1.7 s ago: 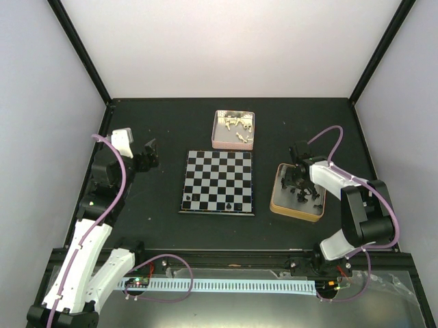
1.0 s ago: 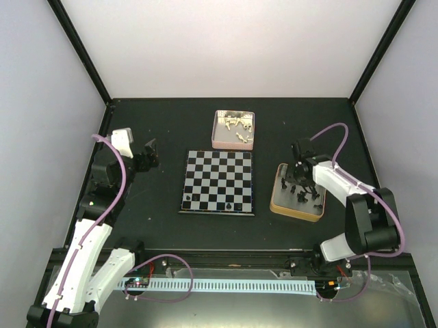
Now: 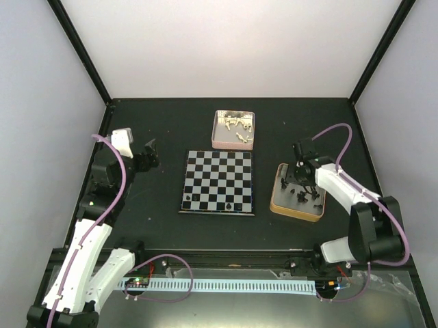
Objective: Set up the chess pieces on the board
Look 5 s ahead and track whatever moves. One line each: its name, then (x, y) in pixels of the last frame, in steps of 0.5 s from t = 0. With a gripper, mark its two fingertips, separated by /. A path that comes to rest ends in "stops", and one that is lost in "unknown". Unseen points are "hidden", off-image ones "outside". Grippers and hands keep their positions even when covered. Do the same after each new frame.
right gripper: (292, 181)/(296, 182) (240, 186)/(244, 187) (209, 195)/(212, 195) (202, 199)/(206, 200) (202, 199)/(207, 200) (202, 193)/(208, 194) (224, 191)/(230, 192) (253, 191)/(258, 192) (282, 190)/(286, 191) (289, 184)/(293, 185) (262, 180)/(265, 181)

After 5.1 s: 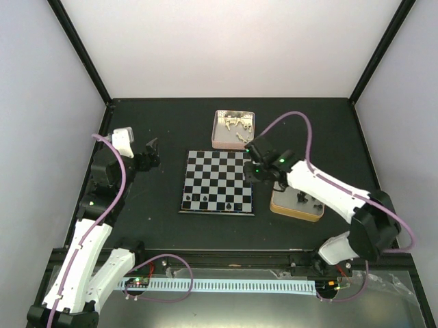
left gripper: (157, 138)/(159, 156) (157, 139)/(159, 156) (158, 139)/(159, 156) (158, 139)/(159, 156) (158, 139)/(159, 156) (158, 139)/(159, 156) (157, 140)/(158, 158) (154, 140)/(155, 161) (163, 140)/(162, 159) (170, 141)/(168, 158) (172, 141)/(169, 157)
right gripper: (248, 180)/(252, 181) (215, 191)/(219, 192) (209, 199)/(213, 199) (210, 199)/(214, 199) (210, 200)/(215, 200) (208, 199)/(215, 199) (231, 195)/(238, 196) (274, 189)/(280, 192) (283, 186)/(288, 189) (281, 184)/(285, 187) (281, 182)/(284, 184)

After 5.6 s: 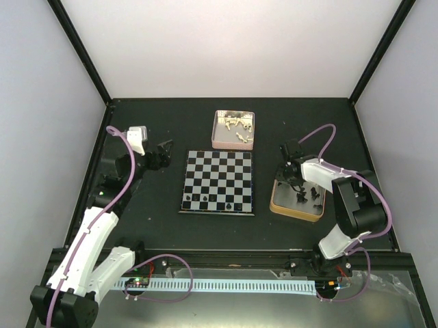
left gripper: (172, 140)/(170, 156) (192, 148)/(190, 159) (214, 159)/(214, 165) (241, 179)/(251, 183) (254, 180)/(258, 184) (260, 176)/(264, 181) (262, 175)/(264, 179) (253, 171)/(254, 174) (229, 172)/(230, 175) (212, 197)/(214, 200) (210, 204)/(213, 206)
right gripper: (281, 180)/(284, 182) (280, 176)/(283, 179) (277, 173)/(279, 176) (263, 172)/(263, 176) (260, 174)/(260, 178) (259, 174)/(260, 178) (260, 172)/(260, 180) (260, 168)/(261, 184) (258, 168)/(262, 186) (258, 172)/(265, 189) (258, 174)/(265, 190)

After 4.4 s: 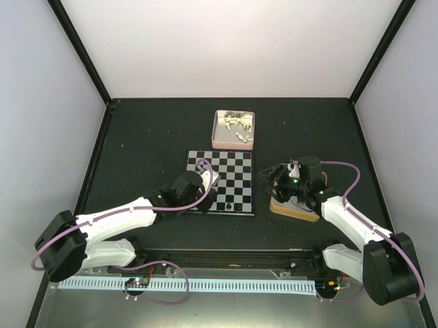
left gripper: (213, 196)/(214, 199) (210, 204)/(213, 206) (210, 202)/(215, 205) (210, 199)/(216, 205) (208, 202)/(210, 208) (209, 201)/(209, 208) (209, 201)/(209, 208) (209, 201)/(209, 208) (209, 201)/(209, 208) (209, 201)/(209, 208) (211, 196)/(210, 203)
right gripper: (258, 172)/(265, 189) (258, 174)/(265, 190) (257, 175)/(265, 190) (257, 175)/(265, 190) (257, 176)/(265, 191) (257, 176)/(265, 191) (258, 177)/(265, 191) (259, 177)/(267, 191) (260, 178)/(268, 191) (266, 178)/(274, 191) (273, 177)/(279, 188)

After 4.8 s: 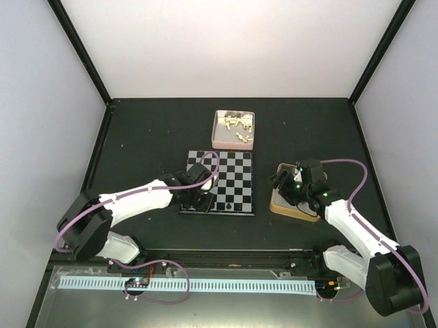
left gripper: (209, 201)/(209, 208) (213, 186)/(212, 194) (210, 165)/(205, 176) (207, 157)/(202, 172) (207, 158)/(202, 172) (208, 158)/(202, 172) (212, 159)/(207, 171) (245, 167)/(241, 173) (283, 164)/(279, 168) (286, 169)/(282, 174) (284, 170)/(281, 174)
right gripper: (270, 179)/(278, 191) (279, 172)/(282, 181) (292, 173)/(291, 182) (298, 178)/(296, 186) (295, 174)/(295, 181) (294, 173)/(294, 178) (294, 173)/(294, 177) (288, 177)/(287, 180) (286, 175)/(284, 178) (285, 174)/(282, 178) (284, 173)/(280, 177)

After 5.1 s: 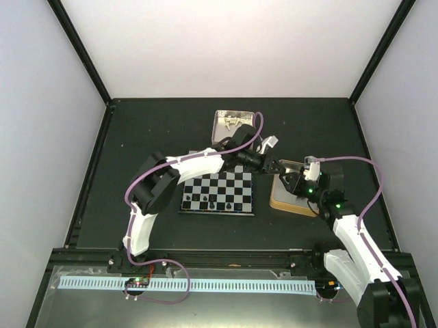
small black chess piece: (281, 173) (273, 152) (271, 143) (269, 143) (267, 143) (263, 148) hidden hidden hidden hidden hidden
left gripper: (284, 170)/(281, 174) (273, 150)/(272, 153) (271, 141)/(270, 144) (269, 140)/(268, 144) (267, 139)/(265, 145) (258, 142)/(257, 149) (219, 146)/(214, 156) (195, 150)/(192, 160) stops
right gripper: (284, 172)/(279, 177) (280, 160)/(275, 164) (275, 144)/(271, 150) (272, 143)/(268, 148) (268, 142)/(267, 146) (265, 148)/(265, 151) (258, 173)/(261, 175) (250, 196)/(253, 197) (243, 203)/(246, 204) stops

